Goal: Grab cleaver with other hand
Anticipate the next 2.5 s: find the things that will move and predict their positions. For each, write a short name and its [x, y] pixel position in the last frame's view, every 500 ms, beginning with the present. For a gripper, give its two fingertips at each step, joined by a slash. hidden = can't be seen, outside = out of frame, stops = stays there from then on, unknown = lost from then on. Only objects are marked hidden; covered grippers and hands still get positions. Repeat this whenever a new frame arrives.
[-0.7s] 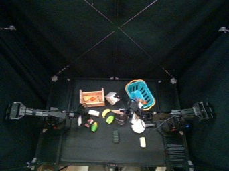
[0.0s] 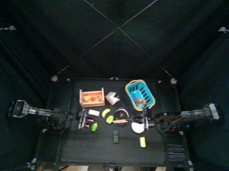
robot's left gripper: [96, 119]/[94, 125] [108, 119]/[107, 127] [112, 119]/[112, 127] [113, 120]/[113, 126] [113, 121]/[113, 125] [113, 122]/[113, 125]

